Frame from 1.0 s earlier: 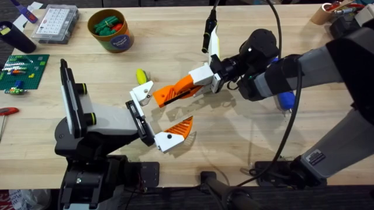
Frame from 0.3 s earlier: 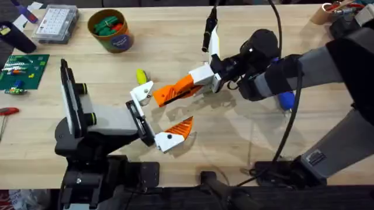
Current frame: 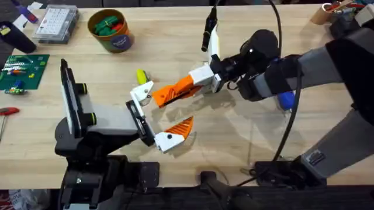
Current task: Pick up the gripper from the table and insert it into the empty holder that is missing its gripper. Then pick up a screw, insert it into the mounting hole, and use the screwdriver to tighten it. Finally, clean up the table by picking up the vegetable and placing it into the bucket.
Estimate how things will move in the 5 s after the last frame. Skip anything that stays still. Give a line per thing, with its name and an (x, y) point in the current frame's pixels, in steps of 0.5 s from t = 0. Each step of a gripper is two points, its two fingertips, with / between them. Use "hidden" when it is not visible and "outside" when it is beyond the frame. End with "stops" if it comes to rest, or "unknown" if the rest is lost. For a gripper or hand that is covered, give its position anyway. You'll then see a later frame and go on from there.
orange gripper finger: (167, 96) (162, 101) (164, 94) (162, 95) (160, 95) (157, 93) (155, 90) stops
robot's right gripper: (176, 92)/(176, 92) (171, 96)/(171, 96) (172, 91)/(172, 91) (170, 92)/(170, 92) (166, 90)/(166, 90) (165, 87)/(165, 87) (160, 87)/(160, 87) (158, 86)/(158, 86) stops

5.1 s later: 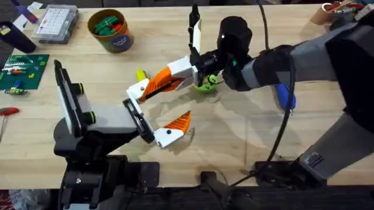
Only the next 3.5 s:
robot's right gripper: (156, 83)/(156, 83) (157, 85)/(157, 85) (157, 86)/(157, 86) (157, 85)/(157, 85) (157, 85)/(157, 85) (152, 73)/(160, 89) (154, 68)/(161, 84) (193, 43)/(199, 58)

